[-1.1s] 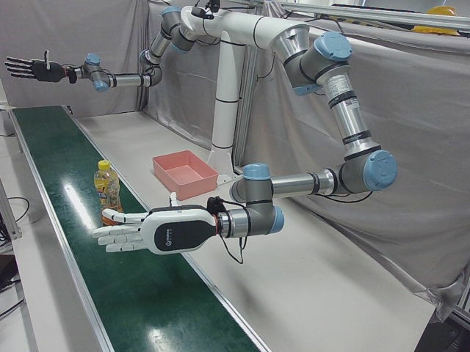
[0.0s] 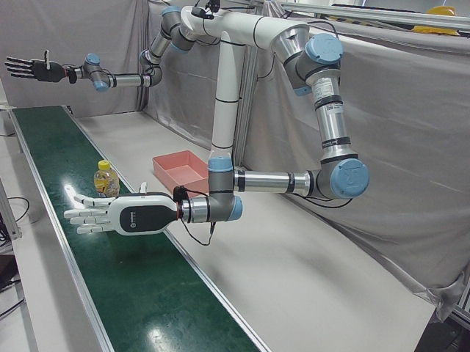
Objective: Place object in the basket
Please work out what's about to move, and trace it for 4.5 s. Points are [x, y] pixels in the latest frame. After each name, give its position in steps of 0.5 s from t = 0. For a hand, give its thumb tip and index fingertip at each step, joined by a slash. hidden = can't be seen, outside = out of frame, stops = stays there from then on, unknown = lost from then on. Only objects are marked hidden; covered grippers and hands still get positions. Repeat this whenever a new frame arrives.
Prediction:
drink bottle with yellow cap: [109, 194] [107, 193] [106, 192] [112, 180] [125, 165] [154, 154] [173, 152] [180, 159] [188, 165] [192, 169]
right white robot hand: [145, 183]/[75, 197] [132, 178]/[79, 189] [120, 173]/[84, 181] [121, 162]/[94, 166] [133, 150]/[112, 151] [162, 142]/[145, 143] [181, 138]/[161, 139] [189, 137]/[160, 140] [198, 136]/[158, 142] [202, 136]/[158, 142]

